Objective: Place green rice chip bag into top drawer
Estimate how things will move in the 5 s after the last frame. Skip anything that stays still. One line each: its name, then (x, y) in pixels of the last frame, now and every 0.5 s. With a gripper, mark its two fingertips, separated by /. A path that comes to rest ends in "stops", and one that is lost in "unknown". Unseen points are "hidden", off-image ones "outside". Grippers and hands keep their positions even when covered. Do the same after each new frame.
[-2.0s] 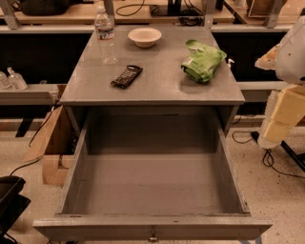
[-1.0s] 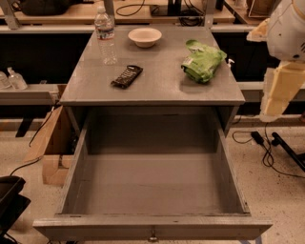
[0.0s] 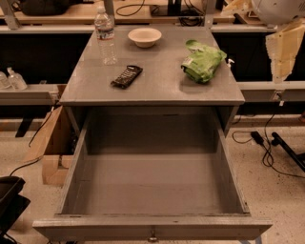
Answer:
robot gripper with yellow fingers: (223, 13)/(278, 81) (209, 15)/(269, 72) (195, 18)/(261, 62) (183, 20)/(253, 55) (177, 21)/(244, 52) (181, 31)/(244, 51) (188, 39)/(247, 53) (184, 46)/(238, 62) (177, 53)/(226, 74) (180, 61)/(217, 78) (184, 61)/(214, 75)

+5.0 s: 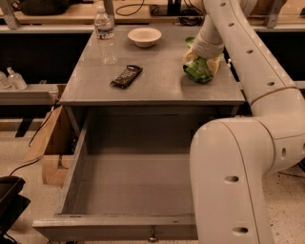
green rice chip bag: (203, 60) (204, 56) (206, 51) (214, 45) (224, 48) (228, 56) (222, 76) (199, 122) (179, 144) (172, 146) (169, 146)
robot gripper with yellow fingers: (184, 61)/(214, 75) (187, 58)/(216, 70) (189, 55)/(218, 65) (197, 48)/(228, 61) (207, 48)/(239, 68) (210, 55)/(243, 80) (202, 77)/(236, 103) (182, 122)/(216, 143) (166, 146)/(200, 160) (160, 148)/(193, 161) (156, 148)/(189, 161)

